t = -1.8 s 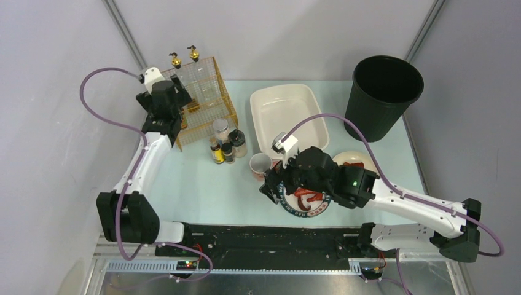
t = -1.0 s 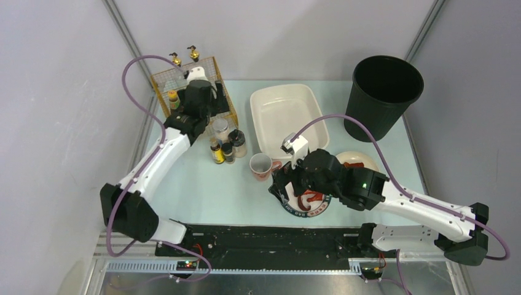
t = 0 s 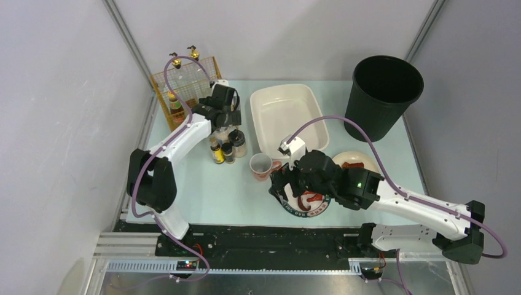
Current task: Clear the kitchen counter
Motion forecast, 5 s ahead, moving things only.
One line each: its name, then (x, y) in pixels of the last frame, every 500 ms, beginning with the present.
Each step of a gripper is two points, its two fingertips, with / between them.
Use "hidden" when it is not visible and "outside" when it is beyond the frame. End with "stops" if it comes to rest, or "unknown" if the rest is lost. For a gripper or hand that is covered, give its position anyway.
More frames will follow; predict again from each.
clear jar with silver lid: (221, 131) (221, 131) (221, 130) (219, 111) (203, 91) (194, 87) (196, 100) (198, 108) stops
robot's left gripper: (211, 121)/(234, 120) (214, 125)/(230, 124) (213, 124)/(227, 124) (205, 96)/(220, 94) (186, 77)/(202, 73) (177, 72)/(192, 67) (184, 84)/(198, 80) (187, 92)/(200, 89) (185, 97)/(201, 93) (179, 94)/(202, 87) (194, 119)/(219, 116)

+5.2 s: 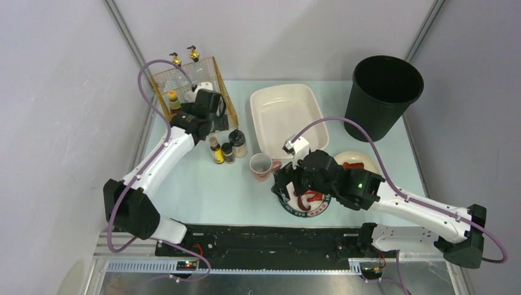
small bottle with yellow label: (217, 151) (217, 151) (217, 150) (214, 142) (199, 116) (187, 115) (185, 123) (185, 127) (185, 125) (184, 121) (183, 118)
robot's left gripper: (195, 126)/(220, 123) (204, 141)/(225, 139) (214, 142)/(219, 141) (209, 133)/(215, 132) (190, 109)/(196, 107) (178, 108)/(185, 106) (177, 114)/(183, 112) (177, 119)/(185, 115) (170, 120)/(191, 110) (189, 124)/(213, 117) (207, 137)/(230, 135)

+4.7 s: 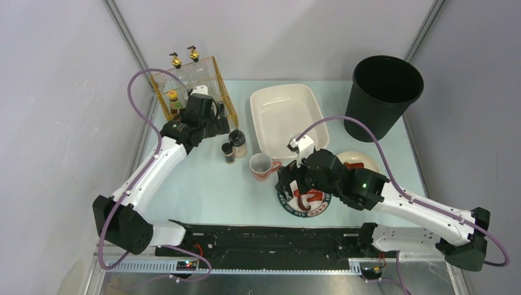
small dark spice shaker: (228, 152) (228, 152) (228, 152) (228, 153) (226, 144) (213, 125) (205, 115) (204, 113) (206, 117) stops
robot's left gripper: (200, 130)/(225, 125) (212, 140)/(235, 140) (219, 146)/(239, 146) (225, 147)/(235, 147) (221, 141)/(231, 141) (211, 117)/(222, 116) (196, 104)/(206, 101) (197, 107)/(206, 104) (200, 115)/(209, 112) (200, 118)/(211, 115) (196, 120)/(216, 114)

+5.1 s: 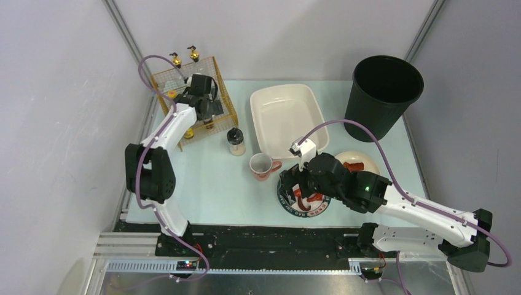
clear jar with black lid: (236, 142) (236, 142) (236, 142) (236, 142) (236, 142) (236, 142) (235, 142) (235, 138) (234, 113) (217, 89) (211, 87)
robot's left gripper: (194, 119)/(216, 112) (209, 113)/(232, 109) (223, 123)/(247, 121) (228, 129)/(251, 129) (225, 132)/(248, 131) (222, 136)/(244, 135) (228, 137)/(242, 136) (226, 135)/(240, 134) (224, 109)/(239, 108) (203, 85)/(219, 80) (198, 82)/(213, 77)

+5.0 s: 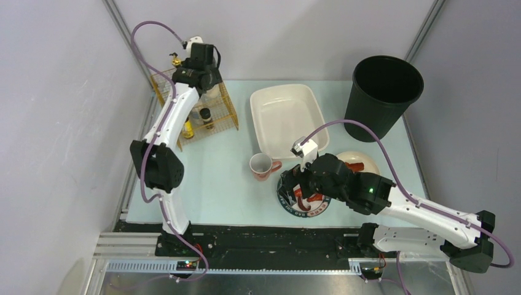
clear jar with black lid: (211, 87) (214, 93) (214, 98) (214, 98) (214, 99) (214, 99) hidden (214, 99) stops
robot's left gripper: (198, 83)/(213, 77) (206, 90)/(219, 85) (208, 99)/(221, 94) (207, 99)/(221, 94) (203, 97)/(223, 90) (205, 90)/(226, 82) (214, 110)/(237, 106) (208, 147)/(232, 145) (213, 160)/(235, 161) (207, 162)/(230, 164) (203, 164)/(226, 166)
robot's right gripper: (278, 190)/(297, 175) (277, 192)/(296, 177) (277, 193)/(296, 177) (277, 193)/(296, 177) (277, 193)/(296, 177) (278, 192)/(298, 177) (287, 184)/(309, 173) (308, 168)/(332, 167) (322, 149)/(344, 156) (321, 138)/(336, 147) (317, 141)/(327, 146)

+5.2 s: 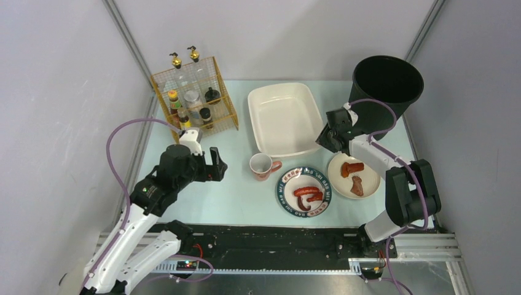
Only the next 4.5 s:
white rectangular tub: (286, 120) (276, 118) (271, 114) stops
black trash bin: (383, 96) (383, 96) (383, 96) (383, 96) (383, 96) (383, 96) (383, 96) (382, 97) (382, 100) (370, 101)
robot's right gripper: (318, 141)/(324, 145) (310, 140)/(312, 141) (301, 139)/(304, 140) (283, 141)/(298, 148) (319, 104)/(336, 112) (345, 74)/(365, 80) (349, 79)/(368, 83) (348, 82)/(362, 84) (352, 83)/(356, 83) (345, 82)/(345, 82)

